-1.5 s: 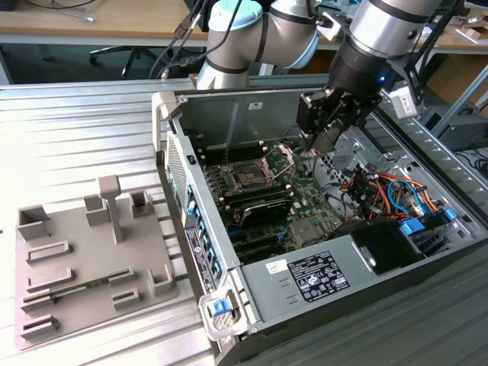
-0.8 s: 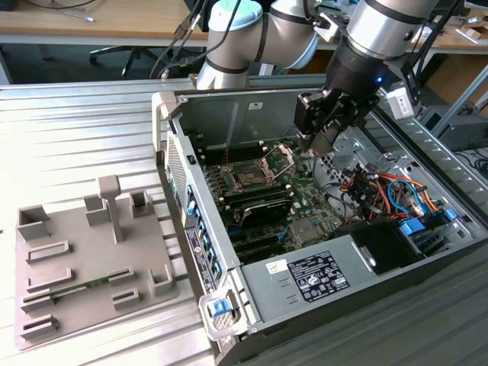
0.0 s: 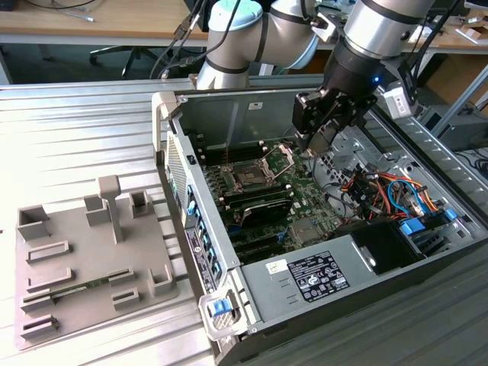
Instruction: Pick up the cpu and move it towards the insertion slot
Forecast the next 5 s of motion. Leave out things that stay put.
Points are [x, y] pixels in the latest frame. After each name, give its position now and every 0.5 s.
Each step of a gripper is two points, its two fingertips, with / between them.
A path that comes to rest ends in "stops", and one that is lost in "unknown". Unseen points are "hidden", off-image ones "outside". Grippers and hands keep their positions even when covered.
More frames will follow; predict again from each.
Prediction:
square metallic CPU: [319, 144] [318, 143] [317, 141] [315, 140] [314, 140] [313, 139] [312, 138] [311, 137] [310, 137] stops
gripper: [324, 142]/[303, 146] [323, 141]/[302, 145] [322, 140]/[301, 144] [321, 140]/[300, 143] [320, 139]/[299, 142] [318, 137]/[297, 141] [317, 136]/[296, 140] [316, 135]/[295, 139] stops

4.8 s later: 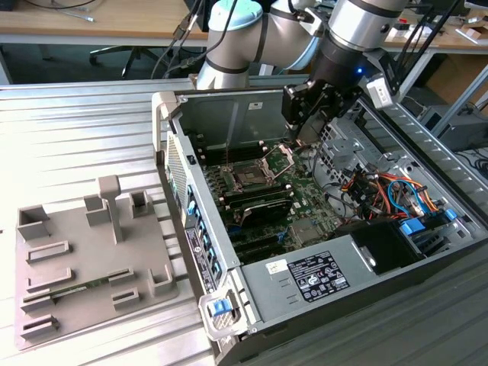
square metallic CPU: [308, 135] [307, 134] [306, 133] [305, 133] [304, 132] [302, 131] [301, 130] [300, 129] [298, 127] stops
gripper: [313, 134]/[293, 138] [312, 133]/[291, 136] [311, 133]/[291, 136] [310, 132]/[290, 135] [310, 131]/[289, 135] [307, 130]/[287, 134] [306, 130]/[286, 133] [305, 128]/[284, 131] [304, 127]/[283, 130] stops

